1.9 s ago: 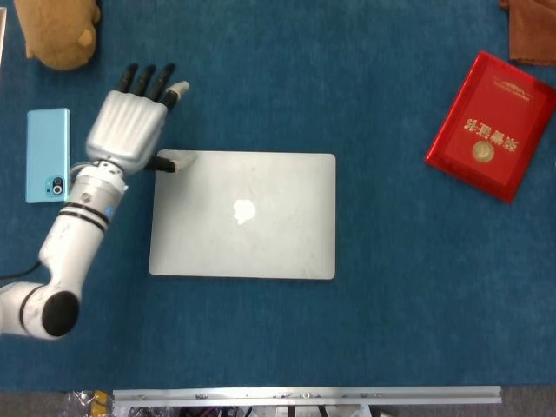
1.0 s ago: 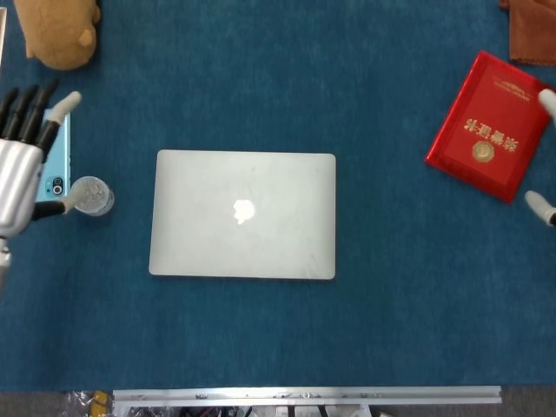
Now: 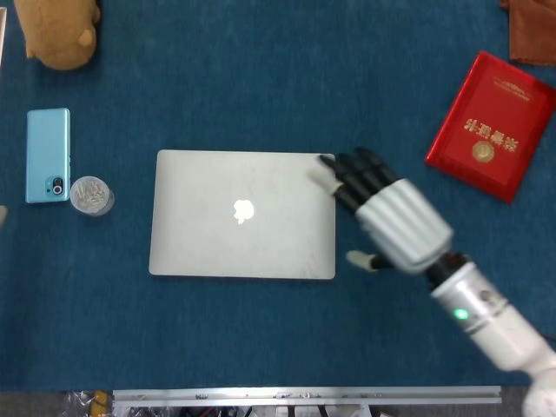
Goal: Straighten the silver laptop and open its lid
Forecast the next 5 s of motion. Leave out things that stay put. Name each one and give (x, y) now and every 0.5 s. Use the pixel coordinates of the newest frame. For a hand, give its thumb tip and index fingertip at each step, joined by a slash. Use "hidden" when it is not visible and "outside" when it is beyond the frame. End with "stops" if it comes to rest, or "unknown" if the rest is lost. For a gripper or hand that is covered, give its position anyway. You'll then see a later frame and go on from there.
silver laptop: (243, 215) (243, 215) (243, 215) (243, 215) (243, 215) (243, 207) (243, 199) (243, 192) (243, 185) (243, 180) (243, 178)
left robot hand: (4, 208)/(0, 113) outside outside outside outside outside outside outside outside (38, 315)/(79, 247) (71, 327)/(127, 257)
right robot hand: (348, 255)/(309, 171) (283, 276)/(224, 211) (259, 282)/(198, 223) (245, 286)/(185, 229) (243, 281)/(185, 227) (239, 272)/(188, 225) (236, 262)/(186, 220) (235, 250)/(185, 209) (234, 239)/(183, 196) (234, 228)/(182, 185) (234, 222)/(181, 180)

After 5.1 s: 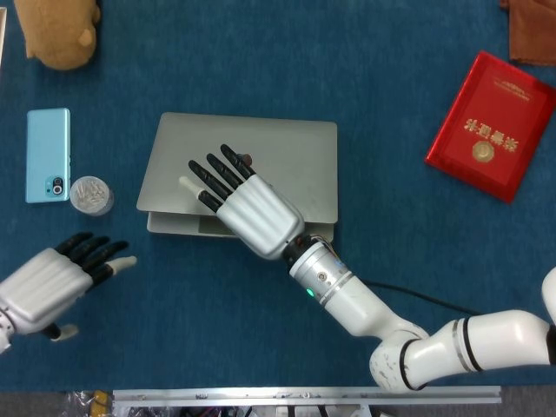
silver laptop: (242, 177) (243, 176) (244, 176) (244, 175) (244, 175) (244, 175) (244, 175) (245, 171) (244, 152) (244, 140) (244, 137)
left robot hand: (76, 328)/(135, 260) (110, 317)/(171, 254) (120, 309)/(180, 248) (126, 303)/(184, 243) (126, 301)/(182, 242) (125, 301)/(182, 243) (126, 301)/(182, 242) (124, 301)/(181, 242) (122, 301)/(178, 241) (121, 302)/(178, 242) (120, 297)/(175, 236)
right robot hand: (234, 222)/(180, 179) (235, 218)/(182, 175) (237, 215)/(184, 171) (237, 214)/(184, 169) (239, 208)/(186, 162) (248, 187)/(194, 137) (264, 150)/(209, 93) (283, 113)/(230, 51) (304, 78)/(257, 10) (329, 52)/(291, 0) (338, 45)/(302, 0)

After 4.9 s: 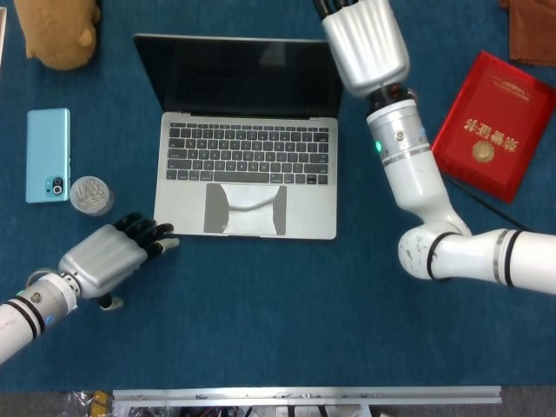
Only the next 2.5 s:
left robot hand: (122, 301)/(179, 242) (110, 280)/(161, 212) (66, 238)/(88, 156) (31, 204)/(30, 111) outside outside
right robot hand: (339, 43)/(301, 0) (333, 53)/(304, 0) outside outside outside outside

